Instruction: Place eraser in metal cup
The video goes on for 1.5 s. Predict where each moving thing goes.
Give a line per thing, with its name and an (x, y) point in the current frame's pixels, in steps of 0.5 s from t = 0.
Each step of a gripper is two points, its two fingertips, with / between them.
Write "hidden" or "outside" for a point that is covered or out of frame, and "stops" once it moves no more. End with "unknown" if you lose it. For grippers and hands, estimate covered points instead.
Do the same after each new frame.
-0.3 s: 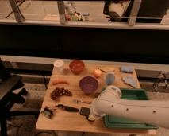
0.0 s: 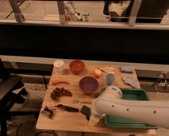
robot's right gripper: (90, 123)/(91, 101) (89, 123)/(90, 101) (82, 122)/(83, 98) (84, 122)/(84, 98)

